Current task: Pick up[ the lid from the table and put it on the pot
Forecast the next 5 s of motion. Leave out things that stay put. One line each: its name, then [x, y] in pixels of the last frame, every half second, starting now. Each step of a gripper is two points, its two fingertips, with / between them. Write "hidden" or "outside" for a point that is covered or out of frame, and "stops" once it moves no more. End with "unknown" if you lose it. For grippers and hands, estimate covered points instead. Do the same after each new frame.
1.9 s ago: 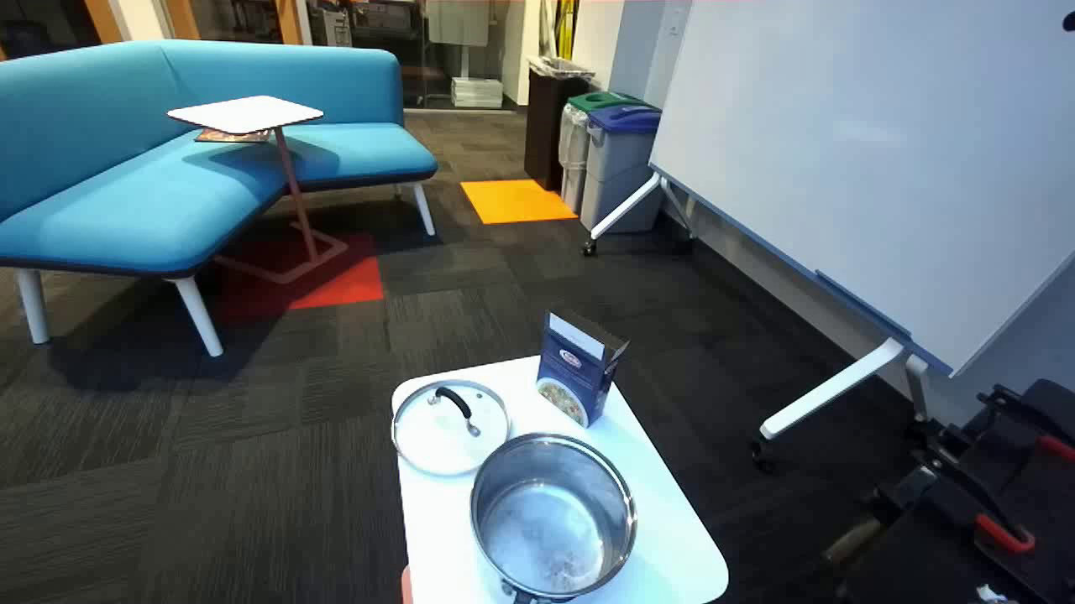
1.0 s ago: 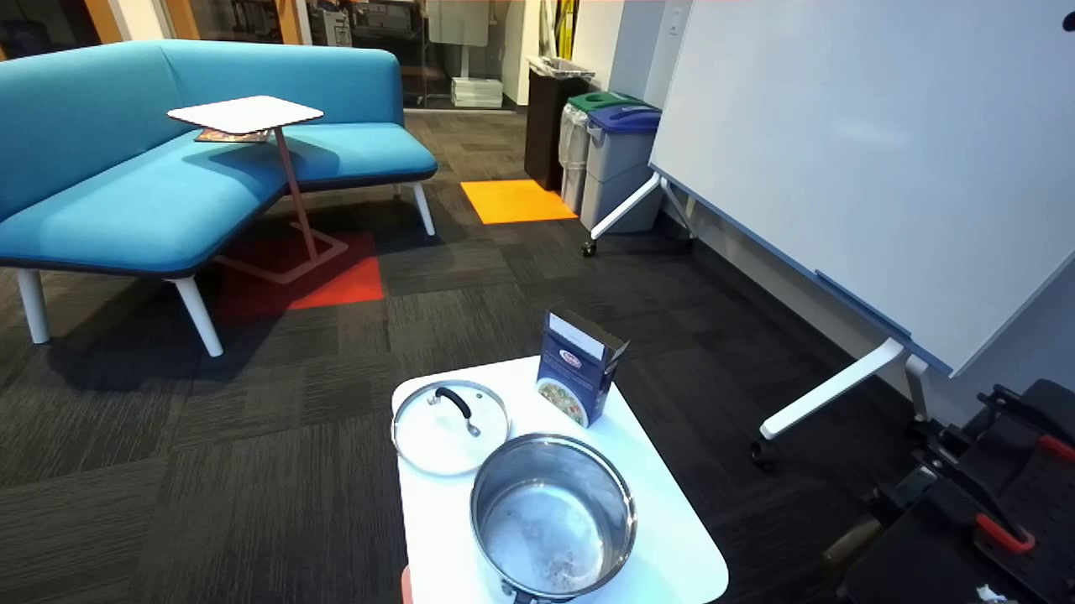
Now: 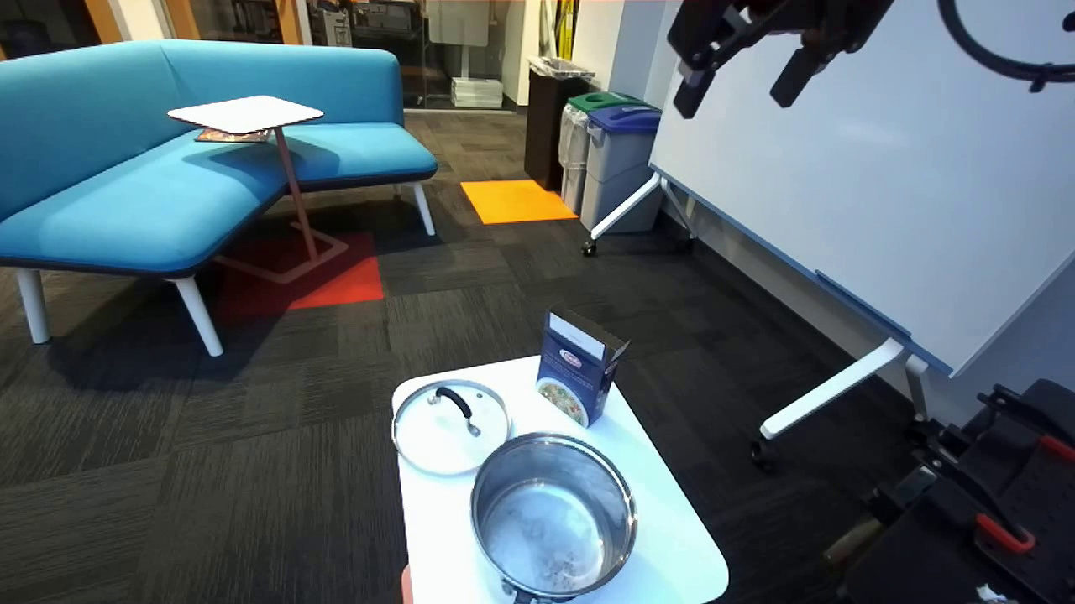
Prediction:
glass lid with black handle: [450, 426] [450, 426] [450, 426] [450, 426] [450, 426] [450, 426] [450, 426] [450, 426] [449, 426] [444, 426] [432, 388]
gripper: [774, 97]/[686, 106] [712, 138]/[628, 149] [680, 170]/[600, 182] [567, 277]/[495, 293] [496, 340]/[424, 358] [484, 379]/[419, 401] [477, 388]/[415, 410] [473, 392]/[415, 412] [456, 400]/[431, 408] [448, 400]/[439, 403] [440, 360]/[430, 362]

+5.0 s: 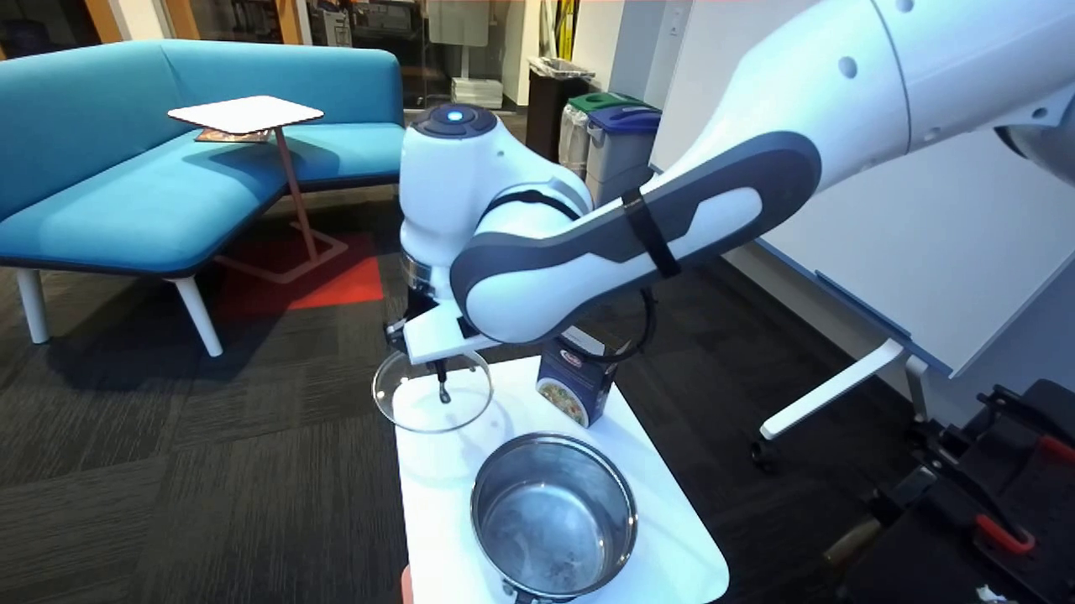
glass lid with black handle: [432, 388] [443, 336] [474, 366] [508, 406] [573, 471] [577, 478] [569, 487] [559, 496] [549, 505] stops
gripper: [440, 360]/[430, 362] [447, 303]/[437, 305] [473, 307]/[461, 310] [512, 363]/[501, 368] [579, 423]/[568, 429] [584, 431]/[574, 437] [562, 432]/[552, 438] [556, 453]/[546, 460] [555, 464]/[544, 471] stops

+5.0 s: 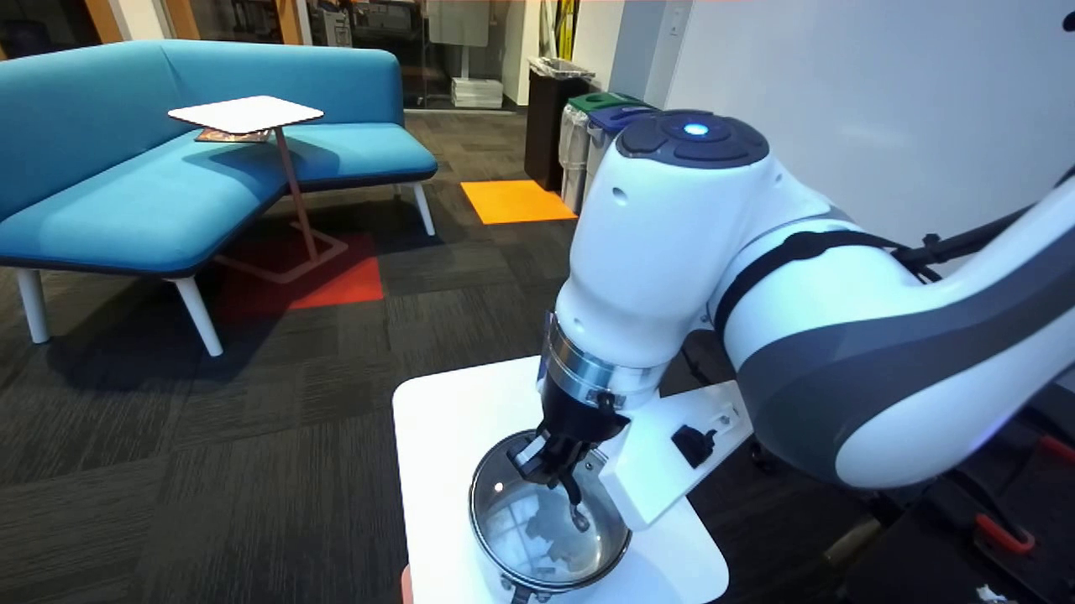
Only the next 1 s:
gripper: [557, 470]/[547, 477] [567, 465]/[536, 488] [592, 416]/[531, 462]

